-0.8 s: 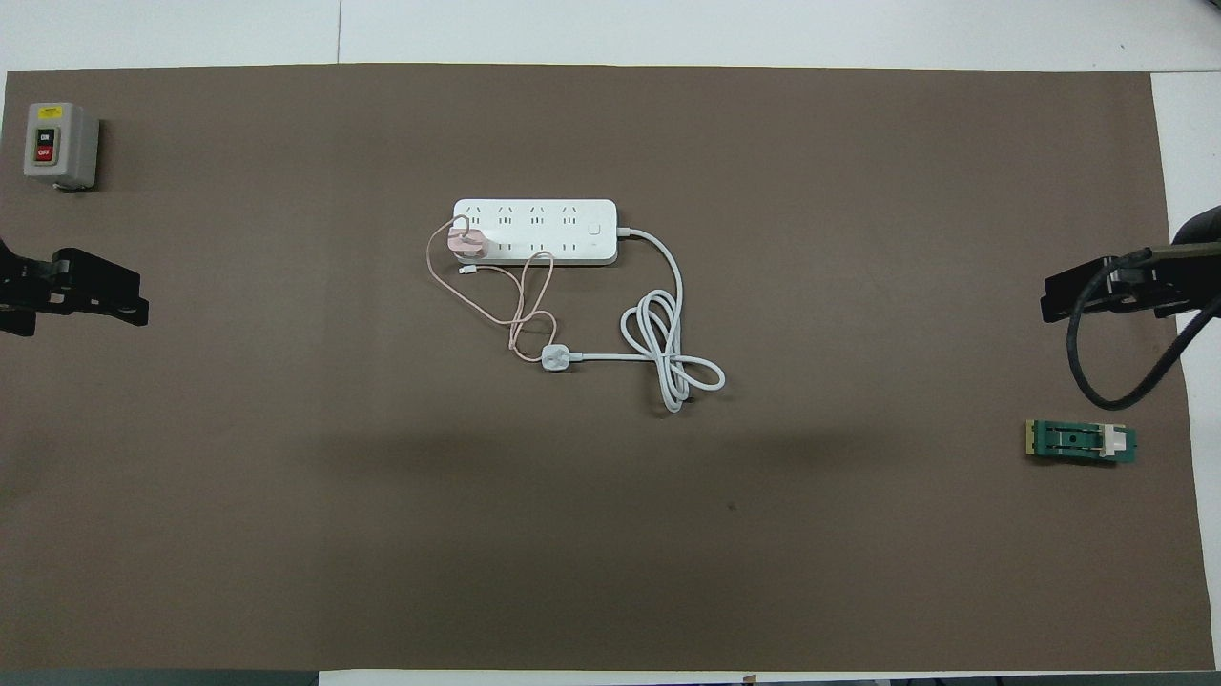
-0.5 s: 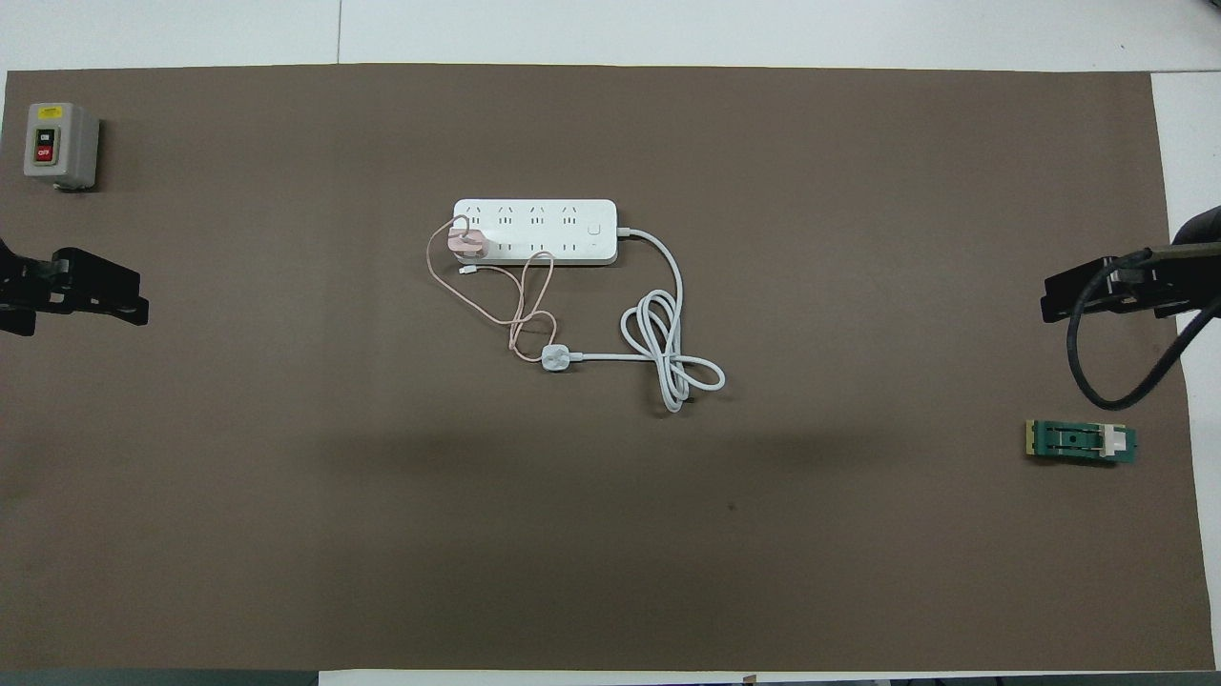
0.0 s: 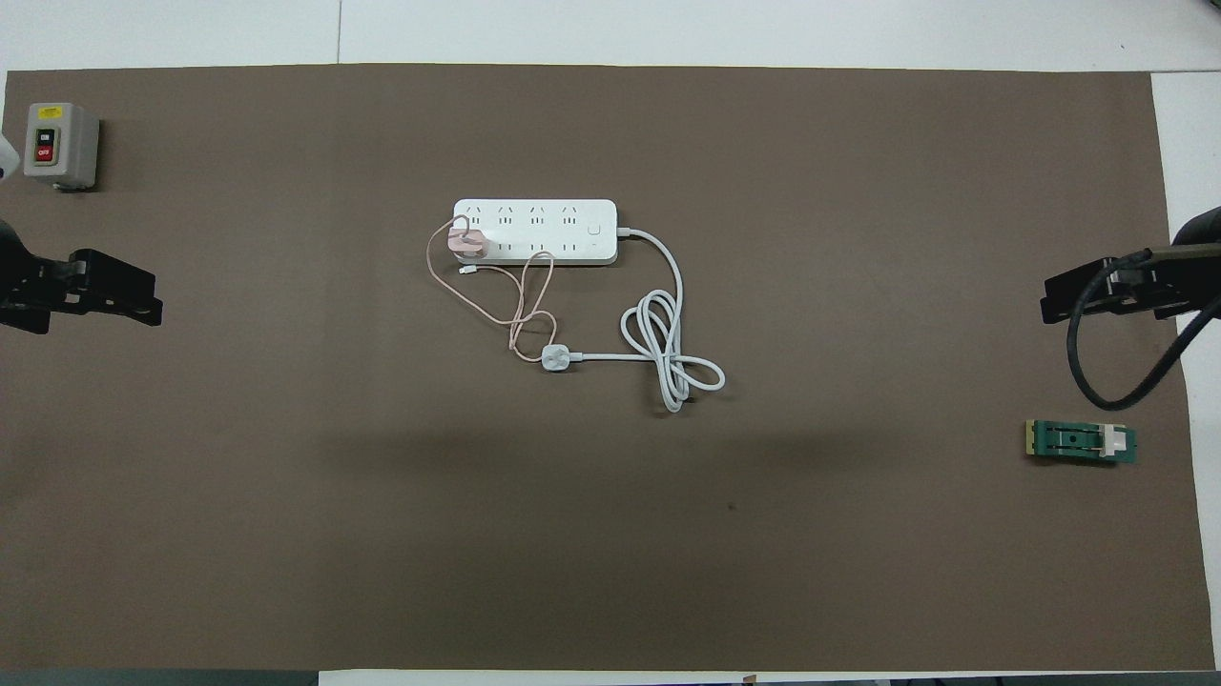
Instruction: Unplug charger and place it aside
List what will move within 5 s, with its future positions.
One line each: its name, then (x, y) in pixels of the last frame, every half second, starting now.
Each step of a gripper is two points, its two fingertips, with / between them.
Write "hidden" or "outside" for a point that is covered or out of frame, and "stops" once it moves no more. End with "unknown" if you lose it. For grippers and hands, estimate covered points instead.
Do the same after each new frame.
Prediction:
robot's left gripper: (151, 312)/(45, 321) (146, 316)/(39, 327) (148, 305)/(44, 340) (243, 252)/(175, 322) (308, 199)/(288, 281) (359, 179)/(362, 255) (411, 185)/(417, 253) (440, 188)/(450, 254) (459, 205)/(469, 270) (468, 215)/(477, 279) (469, 227)/(474, 266)
robot's right gripper: (1156, 304)/(1051, 309) (1101, 319)/(1006, 307) (862, 328)/(797, 271) (714, 318)/(679, 245) (633, 301)/(614, 231) (601, 287)/(591, 222) (584, 275)/(576, 211) (584, 267)/(576, 204) stops

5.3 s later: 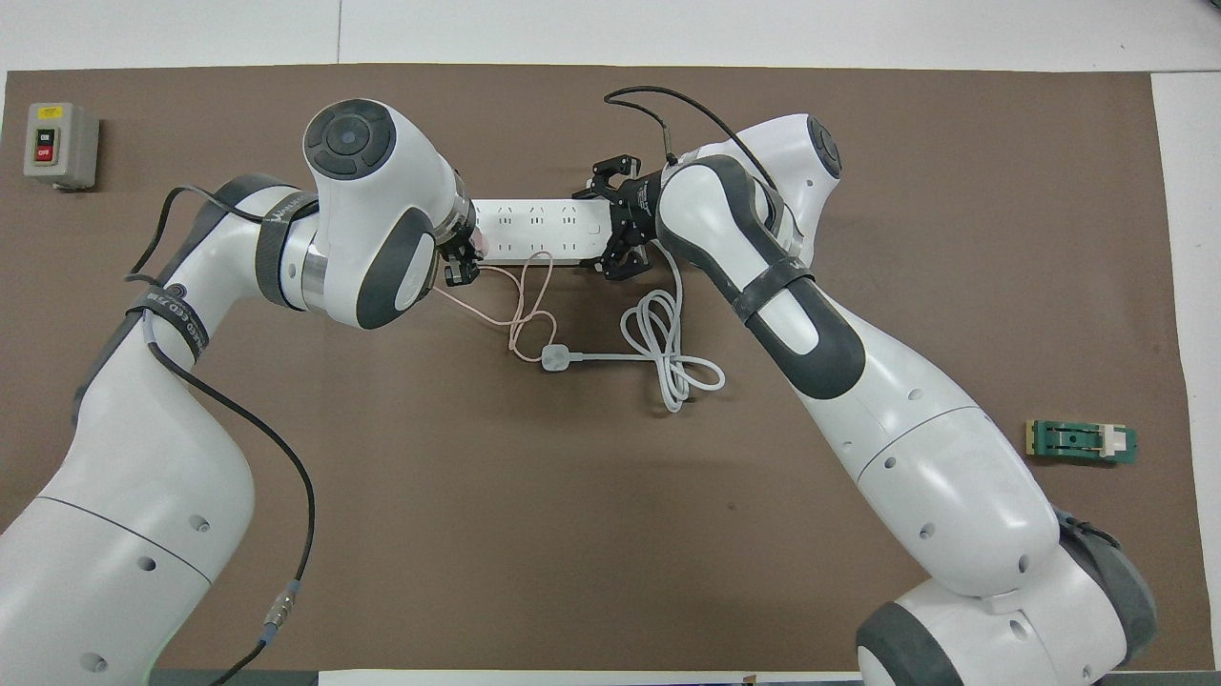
pink charger with cable: (465, 242) (465, 241) (410, 236) (268, 230) (110, 273) (177, 305) (212, 286) stops
robot's left gripper: (470, 233)/(473, 254) (469, 233)/(472, 253) (424, 215)/(425, 237) (268, 222)/(263, 246) (90, 261)/(76, 285) (134, 276)/(104, 317) (134, 254)/(69, 315) (130, 270)/(45, 319) (130, 315)/(31, 345) (135, 322)/(36, 336) (150, 323)/(50, 332)
robot's right gripper: (585, 261)/(577, 202) (585, 261)/(577, 202) (585, 261)/(577, 202) (584, 261)/(577, 201) (607, 228)/(600, 157) (782, 227)/(745, 152) (965, 239)/(889, 193) (1157, 277)/(1054, 277) (1205, 314)/(1094, 322) (1201, 291)/(1092, 298) (1200, 297)/(1091, 304)

